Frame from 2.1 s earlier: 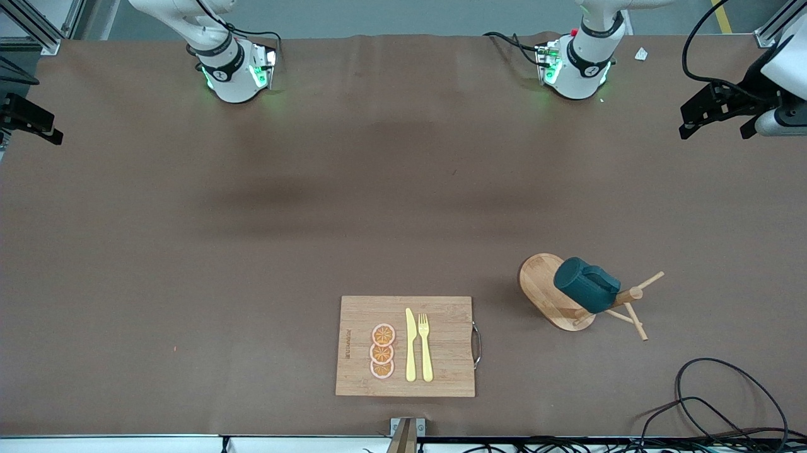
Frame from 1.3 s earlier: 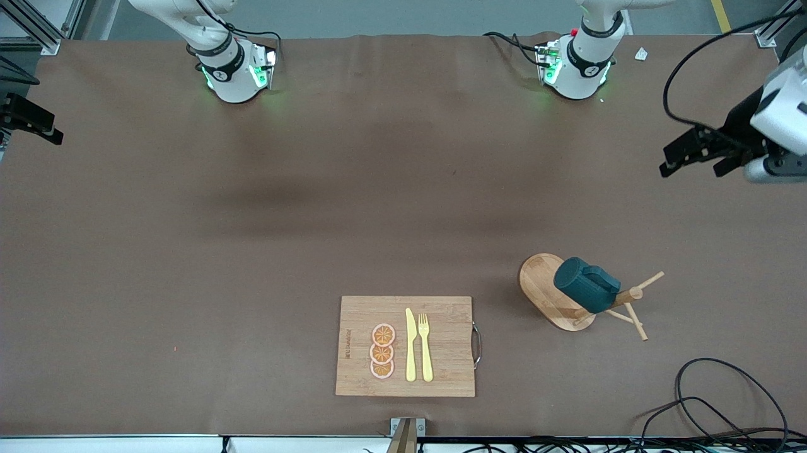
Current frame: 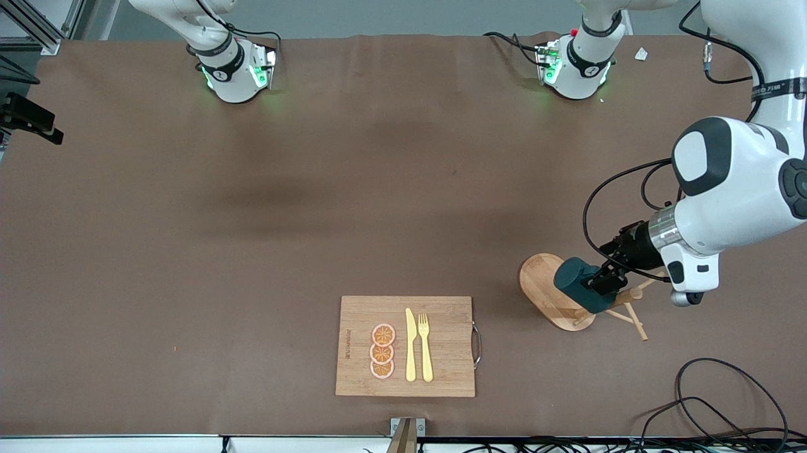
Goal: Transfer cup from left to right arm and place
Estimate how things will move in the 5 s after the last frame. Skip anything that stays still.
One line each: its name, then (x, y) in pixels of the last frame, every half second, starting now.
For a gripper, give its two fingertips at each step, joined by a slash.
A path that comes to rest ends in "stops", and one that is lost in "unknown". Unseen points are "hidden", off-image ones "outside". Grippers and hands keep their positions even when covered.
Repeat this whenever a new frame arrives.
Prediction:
dark teal cup: (586, 284) (586, 284) (586, 284) (586, 284) (582, 283) (555, 274) (505, 264) (438, 253) (383, 252) (366, 255) (356, 239)
robot's left gripper: (585, 284)/(603, 253) (584, 289)/(598, 256) (577, 295)/(589, 263) (575, 296)/(584, 267) (576, 297)/(585, 268) (557, 291)/(566, 261) (488, 264)/(506, 238) (420, 250)/(445, 232) (362, 241)/(394, 239) (352, 245)/(382, 254) (342, 230)/(371, 236)
robot's right gripper: (3, 140)/(60, 139) (3, 140)/(60, 139) (4, 140)/(60, 139) (3, 140)/(60, 139) (3, 140)/(60, 139) (4, 139)/(60, 139) (4, 140)/(60, 139) outside/(54, 138) outside/(53, 153) outside/(52, 174) (14, 204)/(65, 207)

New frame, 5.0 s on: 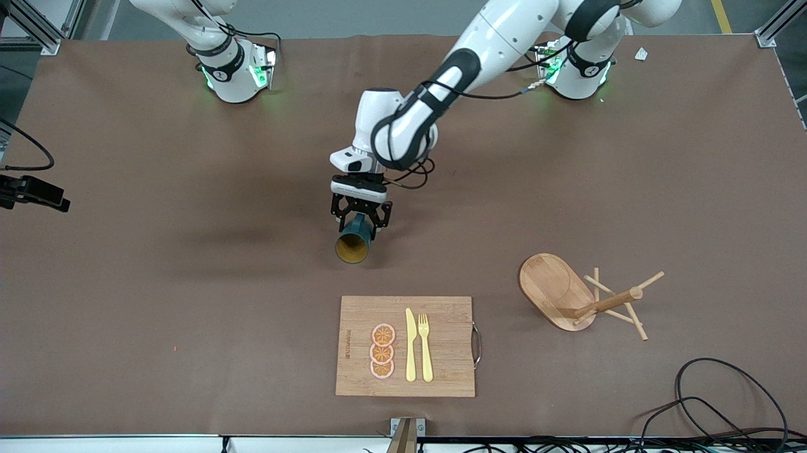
dark teal cup: (356, 239) (356, 228) (357, 219) (357, 219) (357, 219) (357, 219) (357, 219) (357, 219) (357, 219) (346, 220) (301, 227)
robot's left gripper: (342, 230)/(371, 237) (347, 225)/(374, 227) (340, 212)/(372, 213) (335, 165)/(367, 159) (338, 120)/(370, 106) (386, 142)/(422, 120) (482, 203)/(520, 178) (601, 215)/(647, 194) (673, 194)/(726, 184) (690, 168)/(745, 163) (694, 162)/(751, 161)
robot's right gripper: (14, 204)/(66, 207) (16, 205)/(66, 209) (72, 219)/(115, 228) (120, 227)/(159, 237) (155, 224)/(191, 235) (194, 223)/(227, 235) (255, 213)/(287, 226) (304, 206)/(334, 216) (324, 207)/(352, 214) (338, 213)/(345, 214) (331, 220)/(333, 220)

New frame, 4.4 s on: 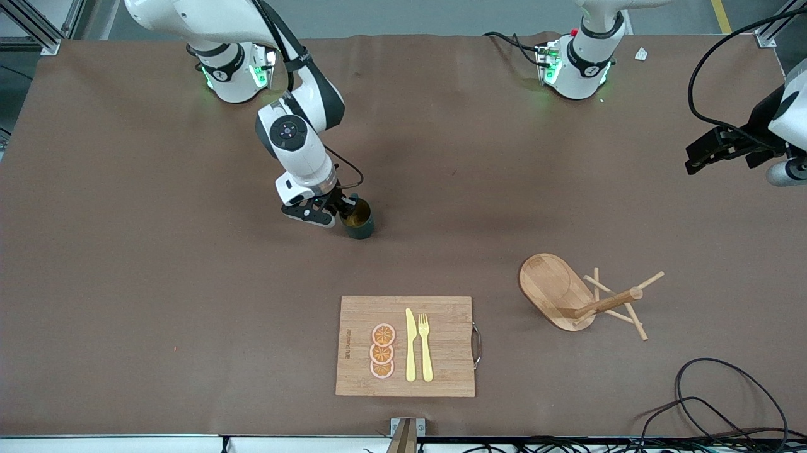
dark teal cup: (357, 219) (312, 225) (267, 231) (220, 233) (185, 229) stops
robot's left gripper: (690, 171)/(745, 165) (690, 165)/(746, 161) (714, 150)/(769, 150) (681, 147)/(735, 151) (675, 147)/(732, 150) (676, 146)/(731, 150) (687, 146)/(742, 149) (681, 146)/(737, 149) (680, 146)/(736, 149) (670, 144)/(725, 146) (664, 143)/(719, 146)
robot's right gripper: (334, 212)/(347, 215) (339, 217)/(340, 217) (279, 236)/(280, 236) (190, 243)/(191, 242) (166, 239)/(167, 238) (167, 237)/(168, 236) (164, 241)/(173, 231) (142, 241)/(169, 216) (91, 222)/(131, 209) (48, 207)/(95, 201) (30, 200)/(80, 195)

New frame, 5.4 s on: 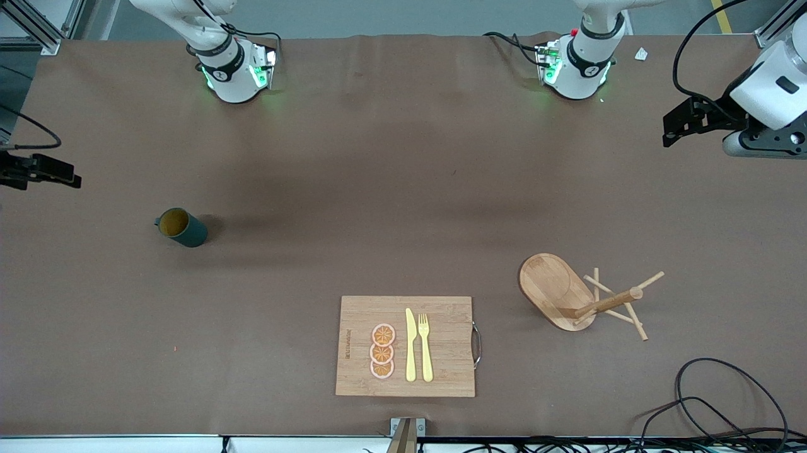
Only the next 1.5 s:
robot's right gripper: (28, 184)/(78, 183) (15, 155)/(69, 152) (3, 141)/(59, 138) (4, 140)/(60, 137)

